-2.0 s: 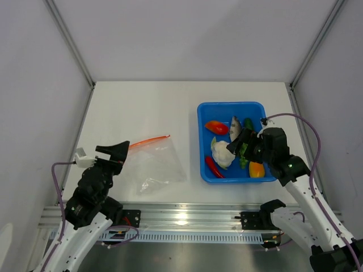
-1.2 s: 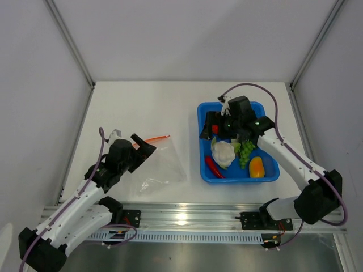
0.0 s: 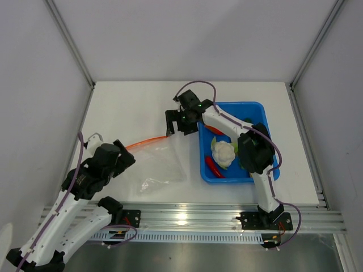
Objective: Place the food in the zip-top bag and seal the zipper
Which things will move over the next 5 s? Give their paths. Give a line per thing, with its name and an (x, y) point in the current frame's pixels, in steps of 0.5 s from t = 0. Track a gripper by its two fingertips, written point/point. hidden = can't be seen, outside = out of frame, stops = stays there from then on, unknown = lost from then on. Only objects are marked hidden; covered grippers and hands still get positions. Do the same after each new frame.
clear zip-top bag with orange zipper: (154, 164) (154, 164) (154, 164) (152, 167) (157, 162) (163, 157) (169, 152) (169, 152) (169, 150) (169, 151) (169, 153)
robot's left gripper: (114, 168)/(132, 156) (118, 164)/(136, 153) (119, 163)/(137, 153) (121, 162)/(140, 152) (127, 157)/(146, 146) (142, 164)/(157, 150) (148, 157)/(161, 139) (159, 138)/(170, 119) (161, 138)/(172, 120) (157, 141)/(167, 123) (159, 138)/(169, 121)
robot's right gripper: (167, 136)/(183, 135) (164, 144)/(179, 142) (163, 150)/(176, 149) (167, 152)/(171, 152) (173, 148)/(173, 148) (184, 136)/(184, 136) (191, 138)/(191, 138) (187, 138)/(187, 138) (185, 137)/(185, 137) (185, 138)/(185, 138) (183, 140)/(183, 140)

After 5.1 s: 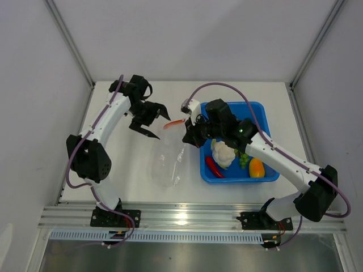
clear zip-top bag with orange zipper: (168, 153) (168, 155) (171, 159) (173, 159) (173, 159) (175, 160) (179, 163) (180, 163) (173, 151) (167, 149) (164, 144)
robot's left gripper: (159, 138)/(169, 121) (159, 137)/(168, 121) (159, 142)/(165, 131) (155, 142)/(163, 129) (155, 144)/(162, 133) (157, 144)/(163, 135) (161, 146)/(166, 140) (167, 146)/(167, 146) (168, 124)/(168, 124) (173, 124)/(173, 124) (162, 130)/(162, 130)
robot's right gripper: (183, 140)/(183, 140) (181, 141)/(181, 141) (180, 142)/(180, 142) (180, 142)/(180, 142) (180, 142)/(180, 142) (179, 142)/(179, 142) (178, 144)/(178, 144) (178, 144)/(178, 144) (182, 140)/(186, 135) (183, 130)/(201, 123) (191, 119)/(205, 123)

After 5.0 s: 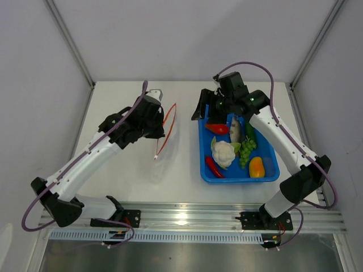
clear zip-top bag with orange zipper: (164, 144) (162, 142) (162, 142) (163, 140) (167, 139) (171, 146) (169, 144) (169, 145) (167, 151) (164, 149) (164, 147)
robot's left gripper: (163, 131)/(163, 131) (161, 129)/(161, 129) (162, 129)/(162, 129) (165, 127)/(165, 127) (167, 126)/(167, 126) (167, 136)/(167, 136) (166, 136)/(171, 136) (162, 136)/(162, 136) (164, 141)/(164, 141) (165, 140)/(165, 140) (167, 137)/(167, 137)
robot's right gripper: (192, 119)/(205, 122) (179, 118)/(192, 123) (175, 121)/(188, 125) (172, 120)/(184, 124) (181, 132)/(181, 132) (186, 141)/(186, 141) (178, 137)/(178, 137) (182, 137)/(182, 137) (185, 141)/(186, 141) (177, 137)/(196, 131) (216, 104)/(235, 107)

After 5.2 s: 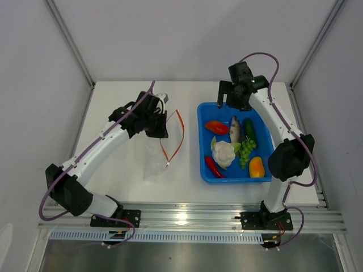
clear zip-top bag with orange zipper: (164, 146) (162, 146) (160, 145) (160, 144) (163, 144) (168, 143) (173, 141) (175, 138) stops
grey toy fish: (235, 133) (235, 133) (235, 133) (235, 134) (228, 126) (210, 108) (193, 94) (186, 105) (180, 118) (183, 131) (176, 142)
robot's left gripper: (167, 136)/(167, 136) (166, 134)/(166, 134) (167, 134)/(167, 134) (166, 134)/(166, 134) (168, 135)/(168, 135) (173, 134)/(173, 134) (176, 130)/(176, 130) (178, 126)/(178, 126) (178, 123)/(178, 123) stops
robot's right gripper: (220, 107)/(239, 110) (227, 126)/(245, 129) (228, 128)/(244, 130) (235, 131)/(238, 131) (237, 118)/(243, 119) (211, 87)/(214, 91) (189, 82)/(191, 85) (179, 97)/(182, 100) (175, 111)/(179, 115) (173, 114)/(184, 122) (171, 104)/(185, 112)

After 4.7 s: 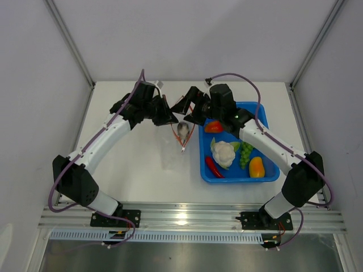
clear zip-top bag with orange zipper: (176, 135) (173, 138) (173, 137) (177, 129) (176, 122) (172, 131) stops
grey toy fish: (183, 133) (171, 148) (170, 150) (178, 150) (184, 132) (176, 146) (175, 147) stops
robot's left gripper: (177, 121)/(177, 121) (175, 125)/(175, 125) (175, 125)/(175, 125) (175, 126)/(175, 126) (166, 127)/(166, 127) (167, 129)/(167, 129) (168, 127)/(168, 127) (168, 127)/(168, 127) (168, 128)/(168, 128) (167, 131)/(167, 131) (167, 132)/(167, 132)
robot's right gripper: (171, 110)/(183, 118) (176, 103)/(190, 109) (185, 111)/(198, 114) (186, 128)/(186, 128) (179, 122)/(179, 122) (181, 122)/(185, 122) (206, 107)/(222, 109) (211, 150)/(227, 147) (209, 155)/(225, 151) (217, 153)/(229, 148) (226, 148)/(228, 148)

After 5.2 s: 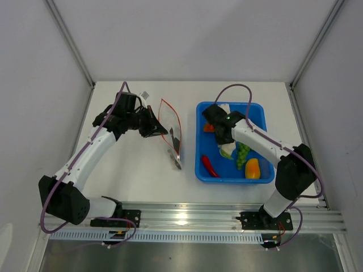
clear zip-top bag with orange zipper: (171, 133) (172, 133) (173, 133) (174, 133) (178, 133) (180, 133) stops
white cauliflower with green leaves: (226, 145) (207, 102) (182, 103) (176, 110) (180, 114) (182, 118) (177, 131) (174, 137) stops
robot's left gripper: (167, 132)/(167, 132) (168, 133)/(168, 133) (169, 128)/(169, 128) (171, 128)/(171, 128) stops
robot's right gripper: (225, 142)/(228, 141) (207, 104)/(211, 104) (181, 102)/(185, 101) (174, 112)/(178, 111) (177, 114)/(182, 113) (180, 119)/(185, 118) (171, 118)/(187, 115) (196, 99)/(214, 99) (220, 111)/(236, 115) (231, 128)/(247, 133) (212, 138)/(227, 141)

